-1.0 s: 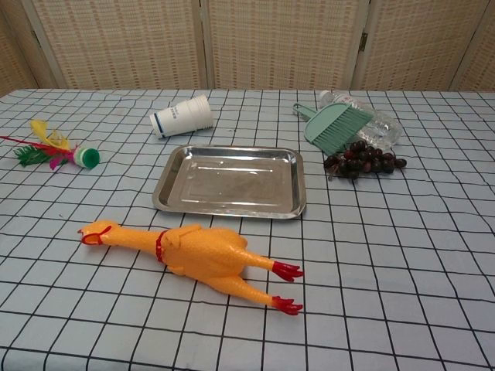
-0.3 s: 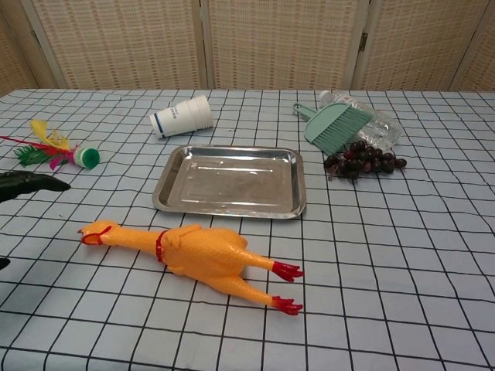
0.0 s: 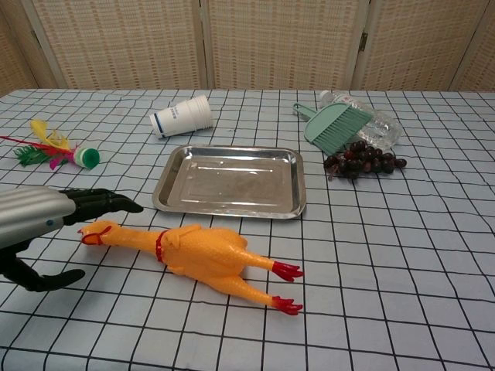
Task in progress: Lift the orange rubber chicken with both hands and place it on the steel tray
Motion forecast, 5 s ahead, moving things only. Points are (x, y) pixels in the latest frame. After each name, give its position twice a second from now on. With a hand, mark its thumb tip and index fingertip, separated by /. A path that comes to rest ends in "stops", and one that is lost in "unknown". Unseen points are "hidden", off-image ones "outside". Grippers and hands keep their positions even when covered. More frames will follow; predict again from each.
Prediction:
orange rubber chicken: (196, 254) (196, 254) (192, 271) (194, 236) (191, 235) (194, 227) (206, 224) (211, 220) (214, 216) (211, 222) (213, 213)
left robot hand: (84, 273)/(143, 209) (108, 277)/(162, 224) (128, 269)/(147, 254) (130, 247)/(146, 231) (133, 238)/(149, 223) (137, 228)/(154, 215) (148, 228)/(165, 213) (149, 222)/(166, 209) (146, 217)/(161, 204) (146, 214)/(160, 204) (146, 209)/(161, 198)
right robot hand: outside outside outside outside (435, 233)/(359, 121) (357, 250)/(292, 153) (267, 253)/(222, 160) (245, 248)/(218, 186) (259, 245)/(219, 186) (276, 257)/(222, 166) (261, 250)/(222, 179)

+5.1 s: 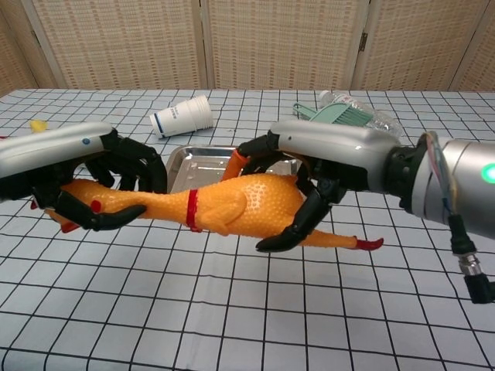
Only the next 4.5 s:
orange rubber chicken: (213, 210) (218, 205) (221, 199) (227, 163) (228, 140) (227, 150) (231, 150) (236, 148) (245, 159) (247, 161)
steel tray: (231, 181) (231, 181) (231, 181) (231, 181) (231, 181) (234, 176) (238, 171) (237, 172) (235, 174) (234, 175)
left robot hand: (146, 208)/(161, 196) (150, 209)/(165, 197) (157, 196)/(170, 184) (171, 159)/(181, 149) (183, 140)/(190, 131) (187, 152)/(193, 142) (191, 151)/(197, 142) (193, 147)/(201, 129) (193, 152)/(207, 112) (169, 136)/(191, 77)
right robot hand: (256, 247)/(222, 184) (265, 234)/(222, 148) (319, 205)/(263, 91) (399, 168)/(340, 59) (422, 184)/(363, 85) (413, 186)/(357, 90) (412, 187)/(356, 92) (415, 188)/(358, 93) (420, 184)/(363, 88) (452, 172)/(393, 63)

